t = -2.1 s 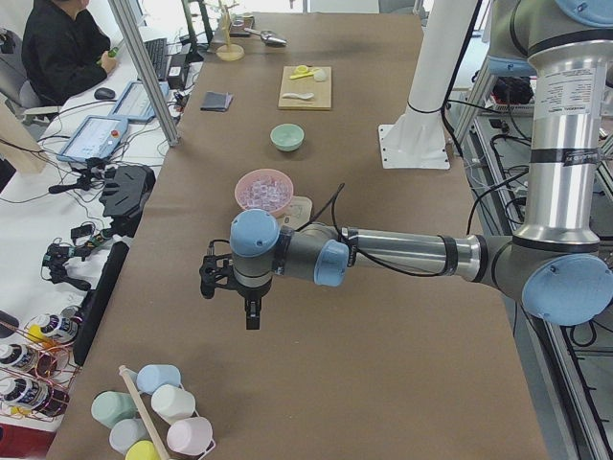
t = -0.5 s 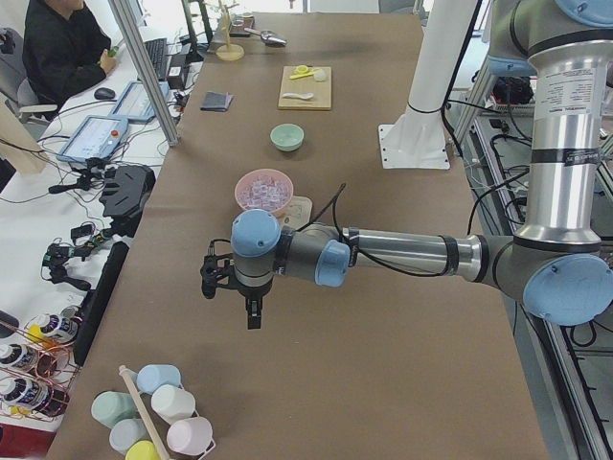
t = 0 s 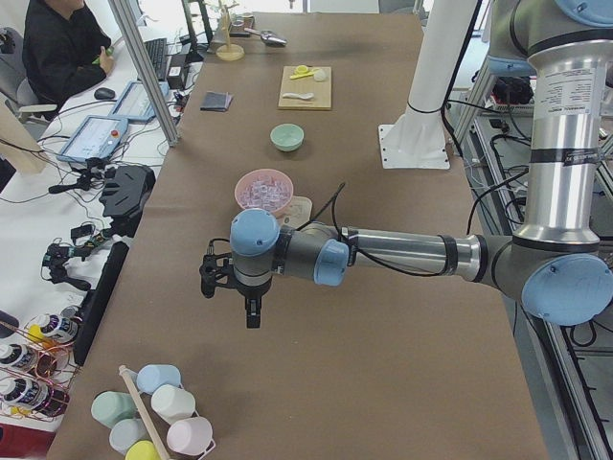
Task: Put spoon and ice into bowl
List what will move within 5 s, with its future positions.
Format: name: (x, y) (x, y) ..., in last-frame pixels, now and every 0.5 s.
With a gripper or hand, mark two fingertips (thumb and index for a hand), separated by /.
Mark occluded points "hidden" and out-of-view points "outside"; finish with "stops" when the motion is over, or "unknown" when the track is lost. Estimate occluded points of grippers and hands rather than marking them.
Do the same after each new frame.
person's hand: (103, 48)/(111, 56) (104, 50)/(112, 57) (105, 52)/(113, 58) (106, 52)/(114, 58) (106, 52)/(115, 58) (106, 52)/(115, 58) (105, 51)/(114, 57) (105, 50)/(114, 56) (108, 52)/(118, 56) (111, 54)/(121, 56) (112, 54)/(124, 55)
robot's left gripper: (253, 320)/(253, 285) (252, 319)/(253, 285) (252, 318)/(252, 284) (251, 318)/(252, 283) (251, 317)/(252, 283) (249, 315)/(251, 280) (235, 293)/(245, 261) (230, 248)/(242, 219) (235, 223)/(246, 197) (244, 202)/(253, 178) (256, 186)/(265, 164)
robot's right gripper: (294, 9)/(297, 2) (294, 10)/(297, 3) (294, 10)/(297, 3) (294, 9)/(297, 3) (294, 9)/(296, 2) (293, 8)/(295, 2) (290, 8)/(291, 2) (287, 13)/(287, 8) (287, 21)/(287, 16) (285, 40)/(287, 34) (285, 57)/(287, 51)

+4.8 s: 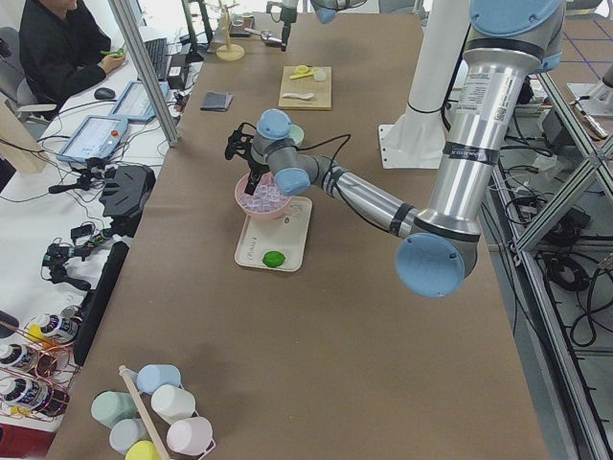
robot's left gripper: (249, 192)/(258, 169) (264, 182)/(272, 162) (267, 183)/(273, 169) (267, 189)/(272, 175) (266, 193)/(271, 179) (264, 194)/(269, 180) (262, 194)/(267, 182) stops
robot's right gripper: (285, 51)/(287, 45) (286, 64)/(287, 57) stops

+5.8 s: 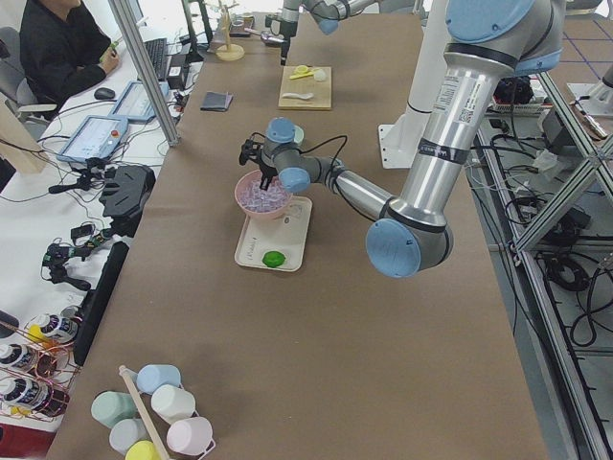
white spoon: (298, 96) (298, 96) (298, 96) (298, 96) (298, 96) (298, 96) (298, 96) (293, 91) (289, 86) (284, 81) (281, 85)
clear ice cube: (263, 189) (257, 173) (252, 159) (254, 153) (256, 147) (258, 141) (257, 142) (264, 139) (272, 136) (279, 132) (285, 135)
robot's left gripper: (264, 188)/(266, 183) (258, 181)/(260, 176) (252, 155)/(253, 149) (252, 139)/(253, 133) (257, 136)/(258, 131) (257, 138)/(258, 132) (257, 138)/(258, 132) (257, 138)/(258, 132) (259, 136)/(261, 130) (277, 131)/(278, 125) (284, 129)/(285, 124)
robot's right gripper: (284, 65)/(286, 59) (284, 66)/(286, 59) (289, 76)/(290, 69) (297, 93)/(297, 84) (296, 101)/(296, 92) (295, 99)/(295, 90) (294, 100)/(295, 93) (294, 98)/(294, 96) (289, 88)/(289, 86) (281, 84)/(282, 82) (277, 85)/(277, 83)

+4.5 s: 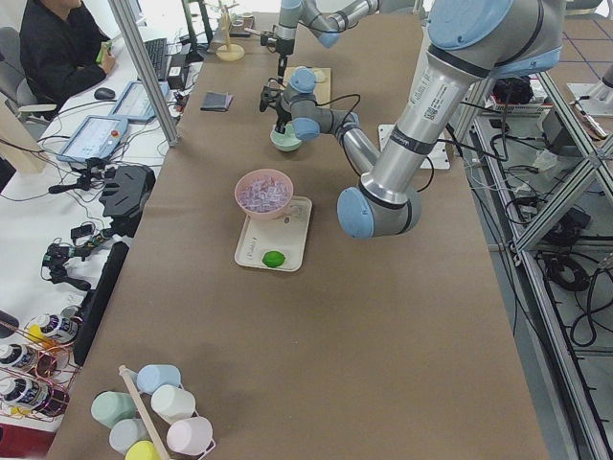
white spoon: (284, 80) (280, 85) (277, 90) hidden hidden hidden hidden hidden (282, 138) stops
clear ice cube: (280, 132) (286, 135) (292, 137) hidden hidden hidden hidden hidden hidden hidden hidden
robot's left gripper: (277, 130)/(278, 125) (284, 130)/(285, 125) (290, 134)/(292, 125) (285, 142)/(290, 123) (262, 147)/(270, 126) (252, 148)/(261, 126) (248, 150)/(256, 128) (236, 165)/(246, 143) (214, 216)/(231, 194) (198, 268)/(218, 243) (208, 321)/(222, 291)
robot's right gripper: (281, 84)/(281, 82) (277, 85)/(277, 84) (275, 91)/(275, 90) (270, 104)/(271, 103) (266, 119)/(267, 118) (267, 132)/(268, 130) (272, 131)/(275, 124) (287, 91)/(287, 80) (289, 56)/(288, 43) (278, 25)/(281, 13) (285, 9)/outside

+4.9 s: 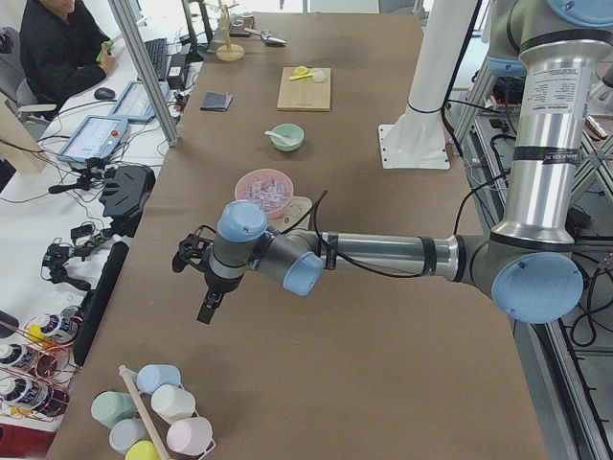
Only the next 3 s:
robot's left gripper: (206, 316)/(221, 286) (228, 331)/(237, 297) (248, 313)/(254, 279) (261, 318)/(265, 283) (258, 323)/(262, 288) stops
robot's right gripper: (284, 10)/outside (294, 12)/(296, 3) (294, 18)/(296, 10) (293, 11)/(296, 5) stops

